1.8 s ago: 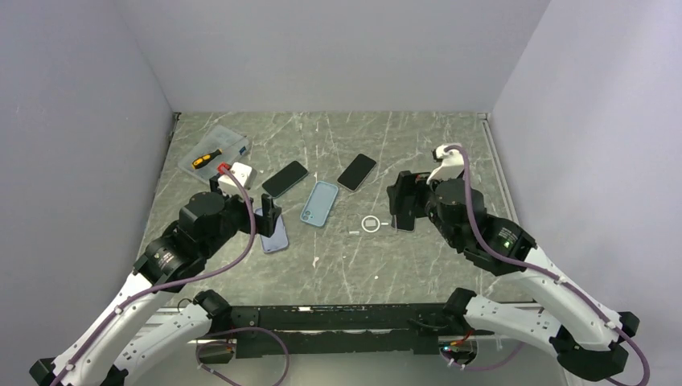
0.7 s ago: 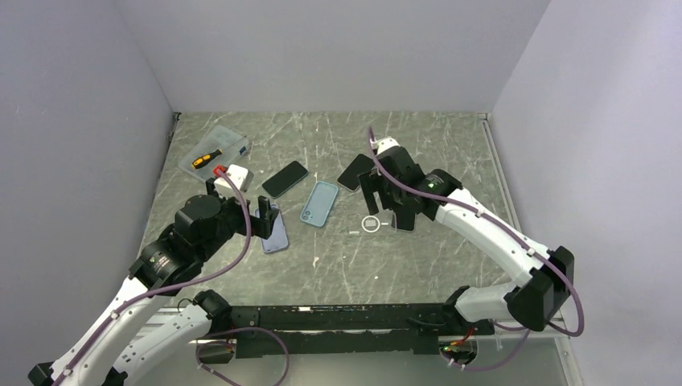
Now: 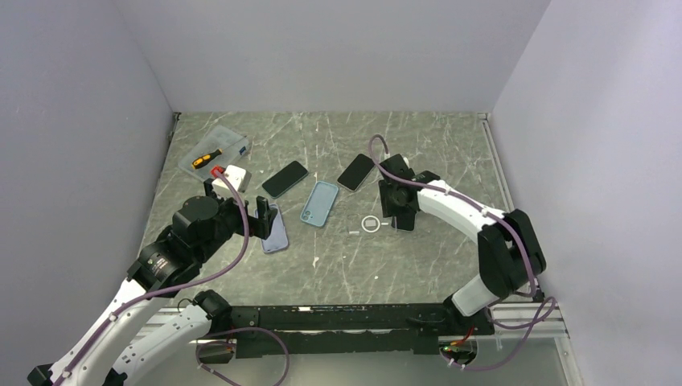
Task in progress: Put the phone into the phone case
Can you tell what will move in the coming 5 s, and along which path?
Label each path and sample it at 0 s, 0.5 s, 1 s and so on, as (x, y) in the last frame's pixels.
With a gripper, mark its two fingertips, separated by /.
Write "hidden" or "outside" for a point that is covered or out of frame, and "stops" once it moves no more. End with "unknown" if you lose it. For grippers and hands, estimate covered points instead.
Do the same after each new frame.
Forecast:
clear phone case with white ring: (370, 224) (370, 224) (370, 224) (369, 228) (362, 238) (351, 259) (352, 266) stops
robot's right gripper: (389, 214)/(402, 212) (391, 212)/(399, 212) (394, 217)/(399, 217) (396, 221)/(396, 221) (390, 234)/(390, 234) (380, 258)/(380, 258) (378, 266)/(380, 267) (373, 228)/(398, 233) (394, 206)/(425, 211) (395, 200)/(424, 204) (393, 197)/(421, 201)

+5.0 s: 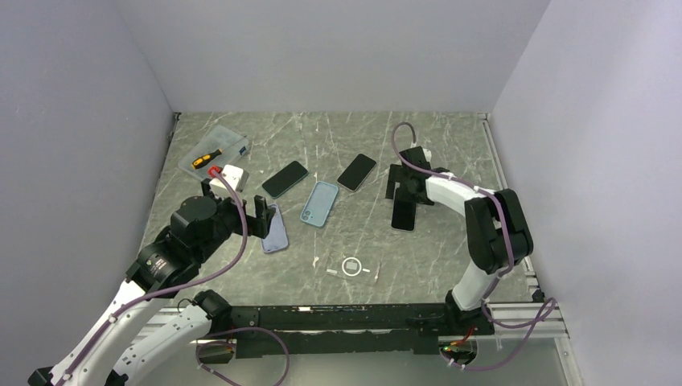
black phone: (404, 209) (404, 209) (404, 210) (399, 212) (385, 217) (373, 222) (364, 225) stops
robot's left gripper: (241, 197)/(274, 207) (241, 197)/(274, 207) (241, 197)/(274, 207) (247, 198)/(279, 209) (263, 191)/(293, 197) (294, 202)/(315, 197) (319, 199)/(337, 194) (329, 206)/(347, 202) (334, 213)/(344, 212) (344, 210)/(346, 210) (344, 212)/(346, 212)
robot's right gripper: (393, 196)/(421, 201) (392, 198)/(420, 202) (396, 198)/(417, 202) (391, 200)/(412, 202) (372, 205)/(393, 199) (359, 208)/(378, 199) (347, 216)/(363, 202) (343, 221)/(358, 204) stops

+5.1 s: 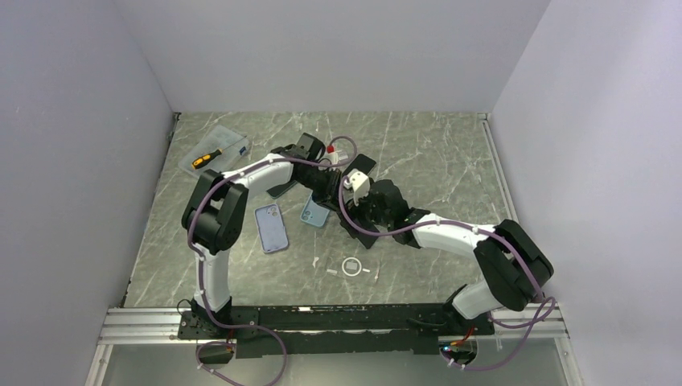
black phone: (360, 227) (358, 218) (348, 218) (338, 218) (336, 224) (342, 227) (347, 231) (348, 231) (349, 228) (352, 227) (361, 243)
robot's left gripper: (344, 212)/(346, 212) (344, 205)/(345, 205) (340, 199)/(341, 199) (315, 209)/(316, 209) (312, 221)/(312, 221) (318, 225)/(318, 225) (321, 228)/(321, 228) (323, 225)/(323, 225) (323, 225)/(323, 225) (315, 223)/(324, 225) (309, 241)/(328, 241)
robot's right gripper: (341, 222)/(360, 202) (344, 211)/(366, 190) (356, 206)/(380, 193) (369, 214)/(387, 215) (368, 232)/(373, 231) (367, 230)/(368, 230) (370, 231)/(369, 229) (368, 237)/(368, 236) (368, 237)/(368, 237) (371, 236)/(371, 236) (380, 249)/(380, 249)

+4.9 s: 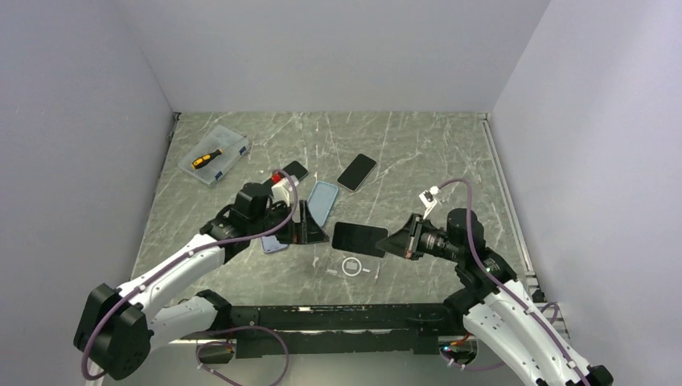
black phone: (359, 239) (367, 258) (364, 261) (361, 264) (359, 265) (354, 265) stops
robot's left gripper: (310, 237)/(328, 238) (313, 255)/(334, 256) (317, 256)/(337, 256) (322, 260)/(341, 261) (325, 267)/(344, 270) (321, 263)/(343, 267) (322, 264)/(343, 268) (319, 266)/(340, 269) (320, 269)/(341, 272) (325, 271)/(345, 275) (324, 272)/(345, 277)
robot's right gripper: (378, 244)/(378, 244) (383, 264)/(384, 264) (380, 266)/(380, 266) (376, 268)/(376, 268) (376, 270)/(376, 270) (371, 267)/(372, 268) (368, 268)/(368, 268) stops

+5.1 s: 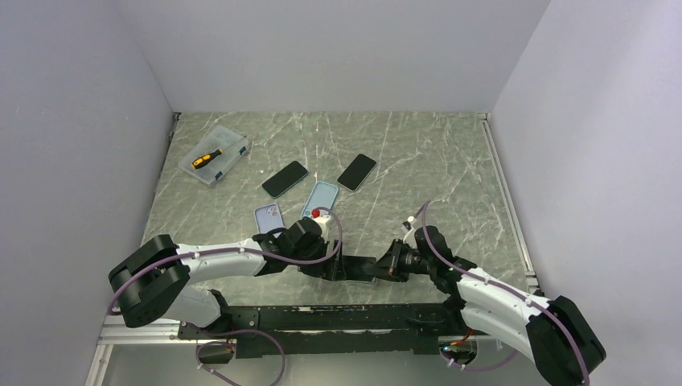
robot's right gripper: (368, 273)/(369, 273) (366, 272)/(367, 272) (361, 272)/(361, 272) (357, 269)/(360, 270) (364, 263)/(371, 265) (372, 260)/(381, 262) (378, 255)/(384, 256) (378, 258)/(380, 258) (379, 259)/(379, 259) (372, 256)/(372, 256) (364, 246)/(364, 246)

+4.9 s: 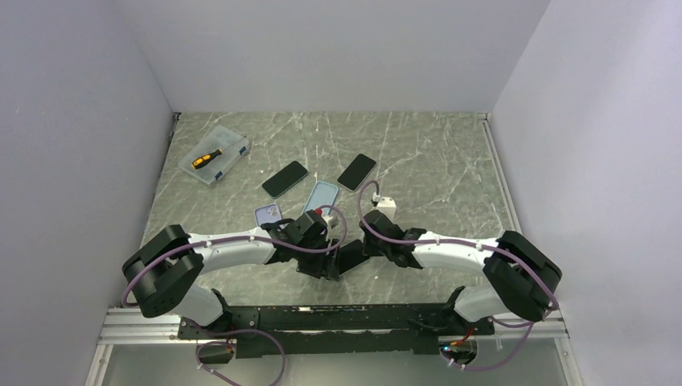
black phone: (350, 257) (351, 264) (349, 265) (347, 265) (347, 265) (348, 264) (349, 264) (353, 264) (376, 264) (399, 264) (406, 264)
clear phone case with white ring: (350, 257) (351, 264) (349, 265) (347, 265) (347, 265) (348, 264) (349, 264) (353, 264) (376, 264) (399, 264) (406, 264)
robot's left gripper: (321, 275)/(338, 279) (319, 272)/(340, 277) (307, 264)/(330, 270) (295, 261)/(320, 266) (292, 261)/(317, 265) (294, 262)/(320, 266) (304, 266)/(328, 270) (322, 264)/(345, 267) (347, 261)/(369, 264) (378, 247)/(399, 249) (375, 239)/(397, 242)
robot's right gripper: (364, 246)/(364, 246) (367, 257)/(369, 257) (357, 258)/(357, 258) (338, 257)/(339, 257) (337, 268)/(338, 268) (353, 266)/(361, 265) (362, 254)/(383, 251) (371, 256)/(394, 254) (377, 251)/(400, 251) (395, 239)/(417, 244) (398, 223)/(423, 227)

